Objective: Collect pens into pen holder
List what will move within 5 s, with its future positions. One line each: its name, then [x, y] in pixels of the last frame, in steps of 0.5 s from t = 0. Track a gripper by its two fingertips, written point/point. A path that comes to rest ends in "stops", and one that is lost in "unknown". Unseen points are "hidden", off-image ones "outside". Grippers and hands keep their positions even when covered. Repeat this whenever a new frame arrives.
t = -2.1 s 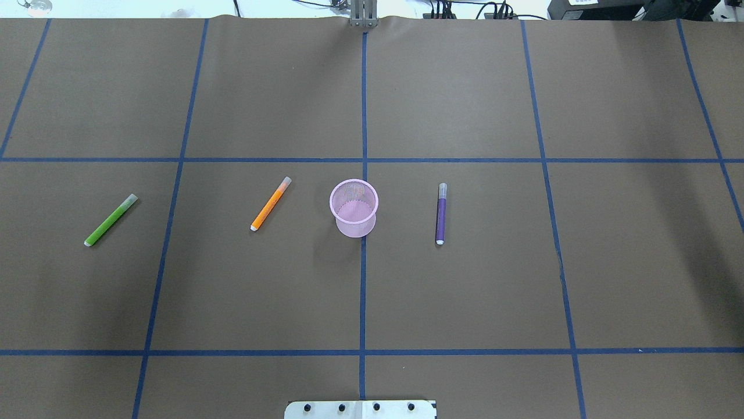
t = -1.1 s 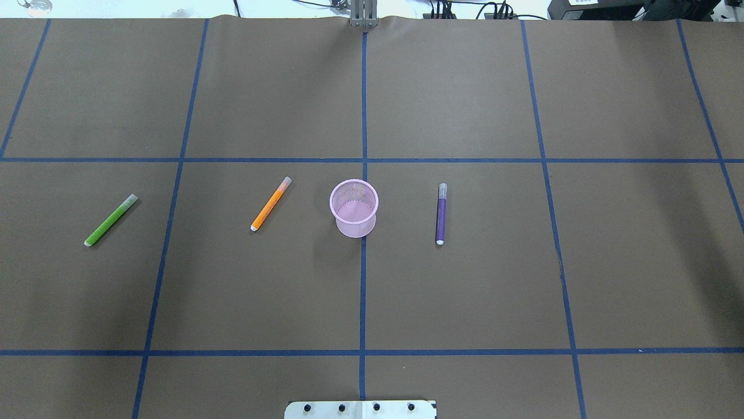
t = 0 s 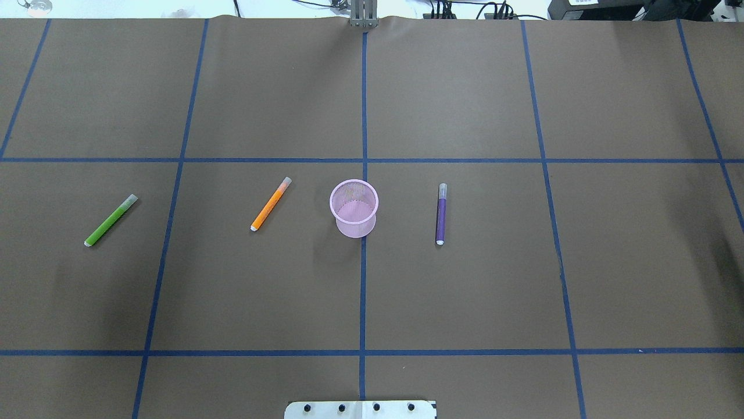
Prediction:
yellow pen: hidden hidden hidden hidden hidden [723, 182] [650, 128] [505, 118] [403, 158] [374, 178] [363, 189]
robot's left gripper: outside outside outside outside outside outside [25, 137]/[67, 141] [83, 156]/[121, 169] [74, 162]/[112, 177] stops
robot's right gripper: outside outside outside outside outside [714, 168]/[720, 167] [649, 106]/[657, 106] [509, 94]/[517, 97] [404, 141]/[412, 144] [377, 163]/[385, 165] [366, 164]/[380, 167]

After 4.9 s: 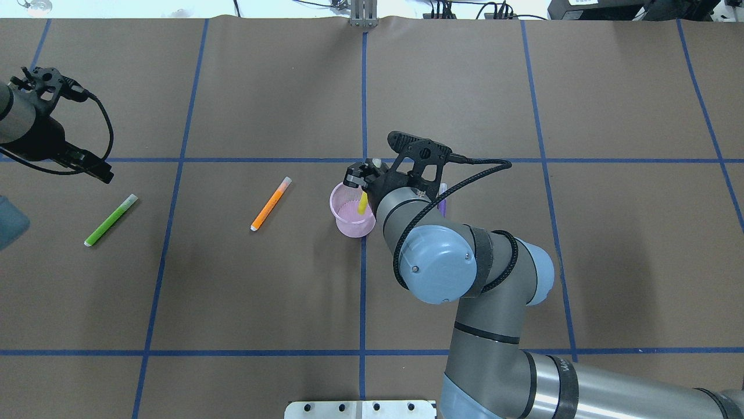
yellow pen: [369, 186] [353, 198] [357, 200] stops
green pen: [110, 220] [110, 220] [110, 220] [110, 220] [110, 220] [116, 220] [142, 200] [238, 167] [310, 165] [344, 170] [355, 196]
robot's left gripper: [71, 164]/[110, 179] [74, 175]/[109, 192] [98, 203]/[126, 217] [113, 211]/[134, 223] [114, 209]/[132, 222] [125, 209]/[130, 212] [149, 189]/[154, 193] [243, 152]/[249, 156] [327, 148]/[335, 152] [355, 153]/[363, 157] [345, 156]/[376, 173]
robot's right gripper: [368, 164]/[380, 167] [356, 163]/[391, 171] [418, 155]/[462, 169] [448, 152]/[491, 167] [451, 150]/[494, 165] [453, 147]/[496, 163] [457, 148]/[500, 163] [497, 154]/[541, 165] [547, 156]/[590, 165] [550, 160]/[593, 168] [541, 163]/[583, 172]

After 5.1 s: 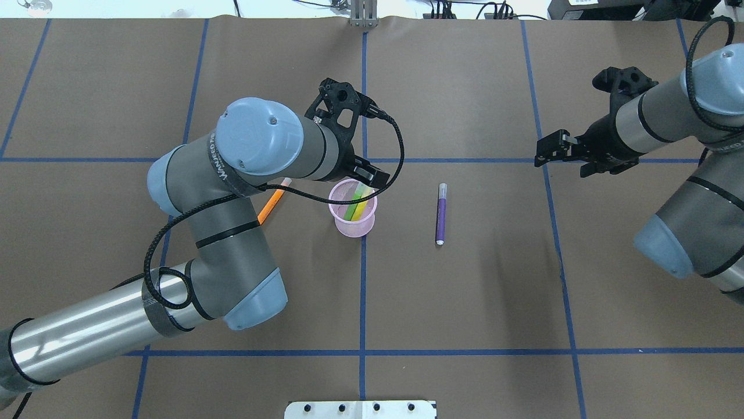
purple pen: [441, 214] [441, 214] [441, 214] [441, 214] [439, 214] [438, 213] [432, 199] [409, 179] [380, 171] [371, 185] [359, 197]
robot's left gripper: [343, 154]/[376, 172] [285, 132]/[326, 150] [235, 137]/[278, 150] [226, 132]/[270, 144] [225, 131]/[269, 143] [224, 131]/[267, 143] [223, 131]/[267, 143] [213, 130]/[257, 143] [197, 136]/[241, 148] [195, 139]/[239, 151] [199, 146]/[242, 157]
robot's right gripper: [535, 163]/[577, 172] [472, 175]/[511, 187] [441, 178]/[475, 187] [425, 187]/[454, 194] [428, 198]/[453, 203] [433, 205]/[444, 208] [429, 196]/[437, 198] [416, 150]/[424, 154] [382, 158]/[390, 162] [372, 175]/[380, 179] [368, 172]/[388, 181]

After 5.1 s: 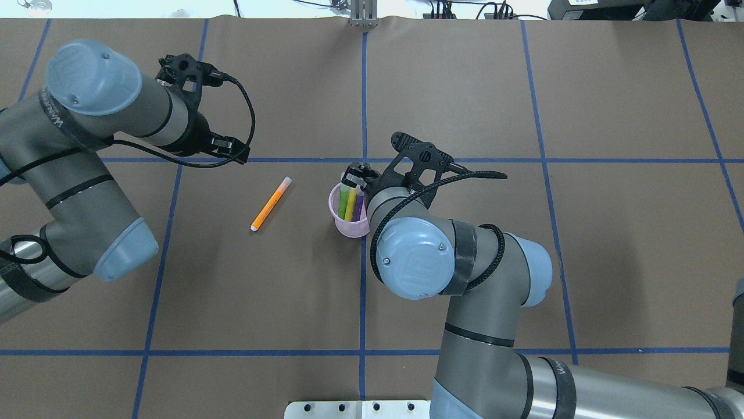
orange pen: [271, 204] [271, 204] [271, 204] [271, 204] [271, 204] [272, 203] [295, 175] [331, 134] [355, 146] [358, 168] [356, 199]
robot's left gripper: [202, 148]/[244, 159] [228, 173]/[262, 187] [258, 188]/[289, 201] [263, 187]/[289, 199] [264, 190]/[287, 200] [274, 195]/[279, 198] [288, 172]/[294, 175] [328, 125]/[335, 127] [354, 135]/[361, 137] [359, 153]/[366, 155] [356, 162]/[373, 168]
robot's right gripper: [368, 170]/[393, 182] [413, 164]/[457, 183] [483, 155]/[529, 169] [521, 152]/[568, 163] [524, 151]/[571, 162] [524, 150]/[571, 161] [528, 146]/[575, 157] [530, 140]/[577, 152] stops

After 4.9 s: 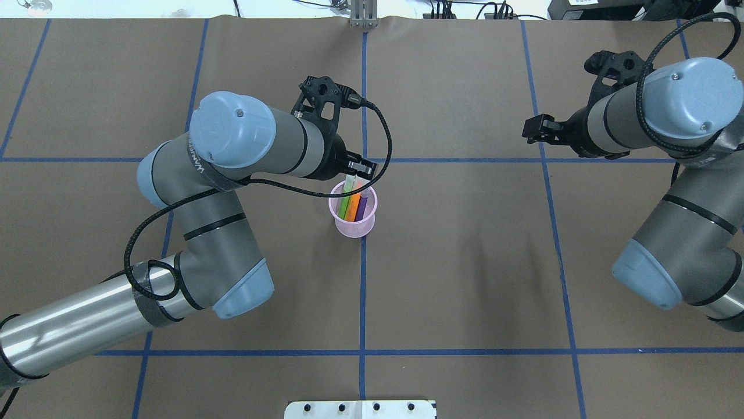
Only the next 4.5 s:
robot's left gripper: [358, 163]/[370, 167] [336, 156]/[377, 172] [182, 117]/[220, 129] [9, 100]/[48, 118] outside outside outside outside outside outside
robot's right gripper: [531, 139]/[578, 151] [534, 137]/[581, 149] [582, 117]/[630, 122] [655, 101]/[703, 99] [737, 108]/outside outside stops

